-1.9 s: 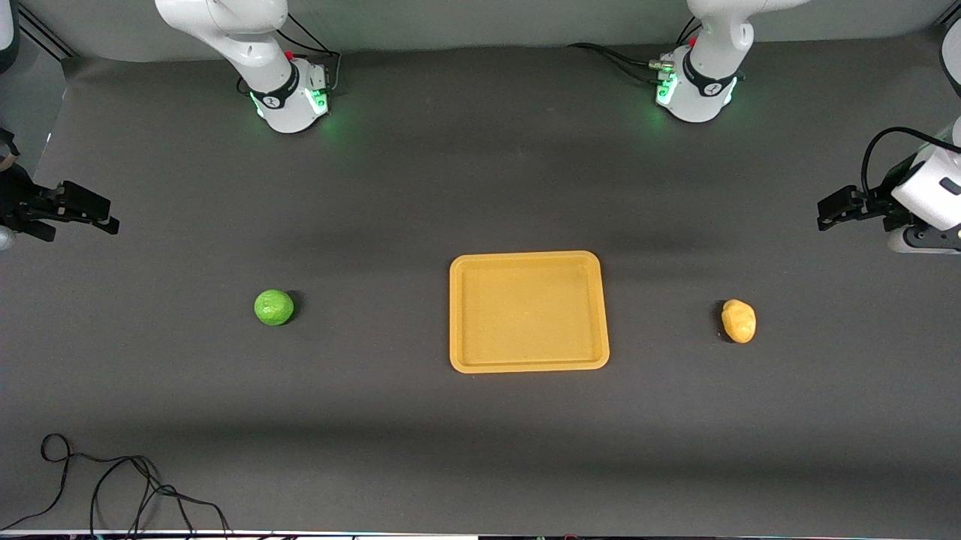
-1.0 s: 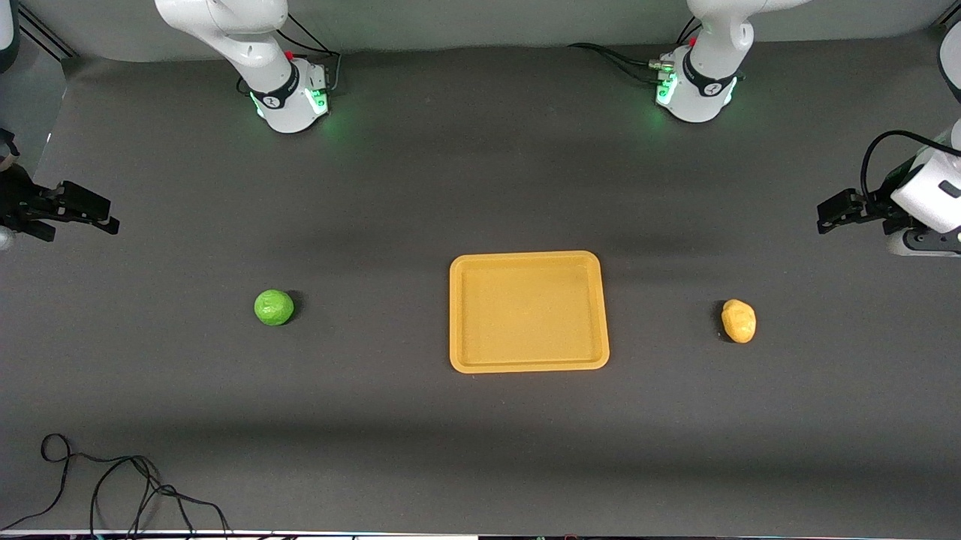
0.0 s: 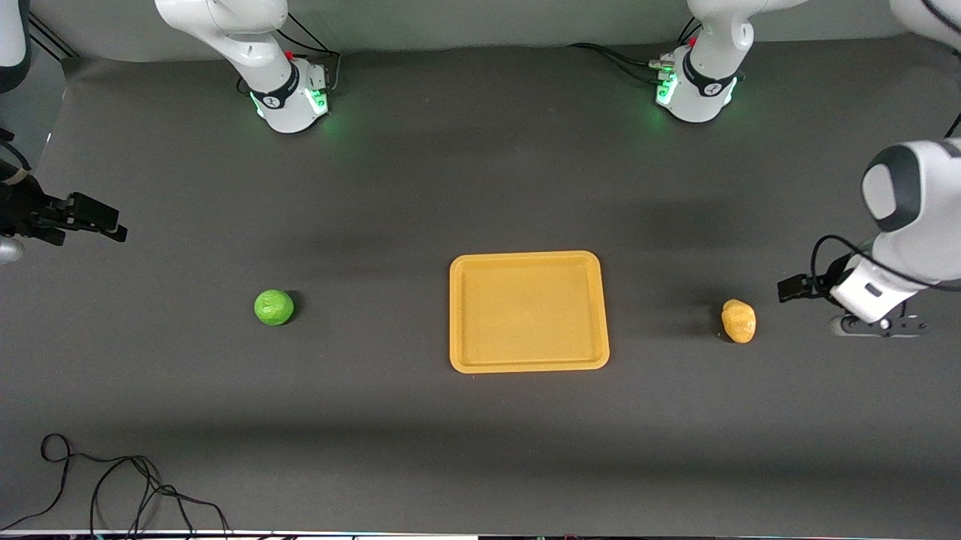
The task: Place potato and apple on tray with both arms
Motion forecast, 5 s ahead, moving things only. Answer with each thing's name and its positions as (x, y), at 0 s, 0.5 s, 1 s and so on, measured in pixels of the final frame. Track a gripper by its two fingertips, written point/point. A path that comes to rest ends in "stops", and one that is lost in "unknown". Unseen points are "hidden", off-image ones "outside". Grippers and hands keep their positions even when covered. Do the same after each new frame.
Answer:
yellow potato: (739, 321) (738, 321) (737, 321) (735, 322) (728, 314) (621, 292) hidden hidden hidden hidden (580, 305)
robot's left gripper: (782, 298)/(831, 298) (755, 306)/(798, 306) (732, 312)/(773, 311) (706, 320)/(744, 320) (714, 314)/(740, 314) (612, 290)/(639, 285) (566, 298)/(591, 292) (561, 307)/(598, 299) (565, 315)/(606, 305) (647, 304)/(695, 295) (765, 248)/(821, 244)
robot's right gripper: (66, 240)/(123, 236) (68, 241)/(126, 238) (67, 242)/(125, 239) (71, 243)/(128, 239) (73, 244)/(130, 240) (114, 270)/(167, 265) (170, 299)/(216, 294) (234, 305)/(275, 302) (246, 305)/(286, 303) (253, 309)/(291, 307) (257, 314)/(288, 312)

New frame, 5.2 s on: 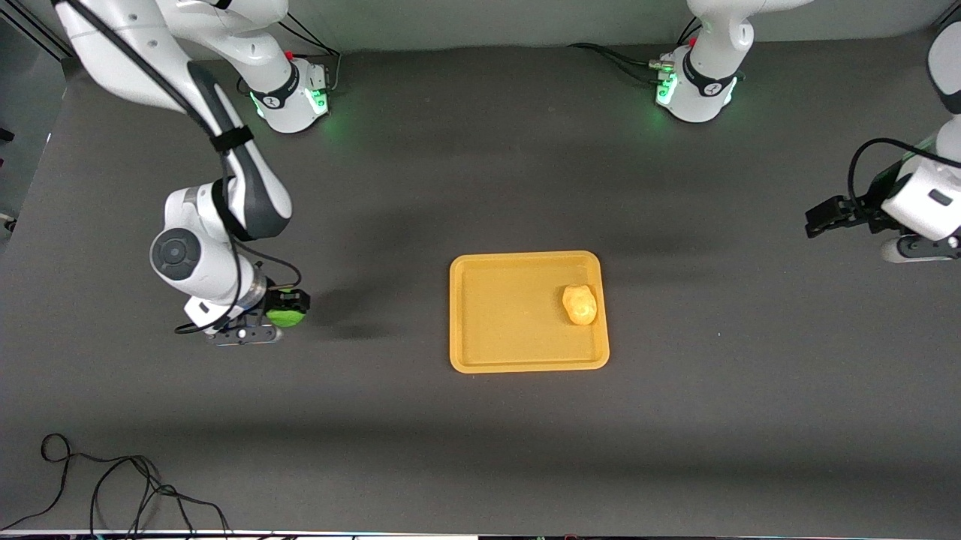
green apple: (285, 309) (395, 306) (494, 313) (501, 312) stops
robot's left gripper: (809, 232)/(868, 228) (817, 232)/(877, 227) (821, 227)/(882, 223) (832, 227)/(894, 222) stops
robot's right gripper: (267, 312)/(300, 310) (378, 306)/(413, 310) (475, 319)/(508, 323) (498, 312)/(530, 315) (496, 312)/(528, 315) (490, 309)/(522, 312) (489, 310)/(522, 313) (484, 314)/(524, 319) (438, 317)/(483, 323) (334, 317)/(383, 316) (221, 283)/(271, 287)

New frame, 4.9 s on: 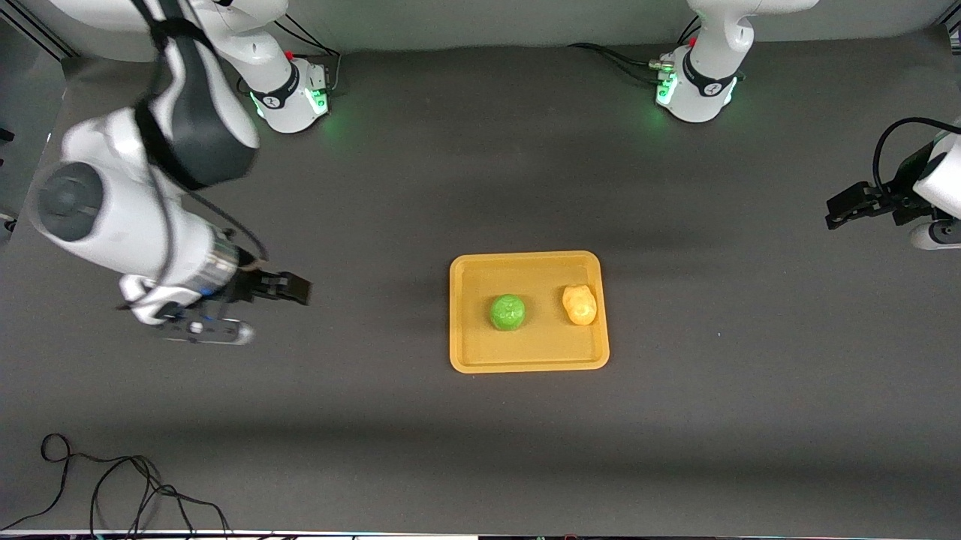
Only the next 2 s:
robot's right gripper: (255, 296)/(305, 299) (170, 264)/(222, 265) (88, 229)/(142, 233) (49, 214)/(108, 214) (62, 224)/(119, 224)

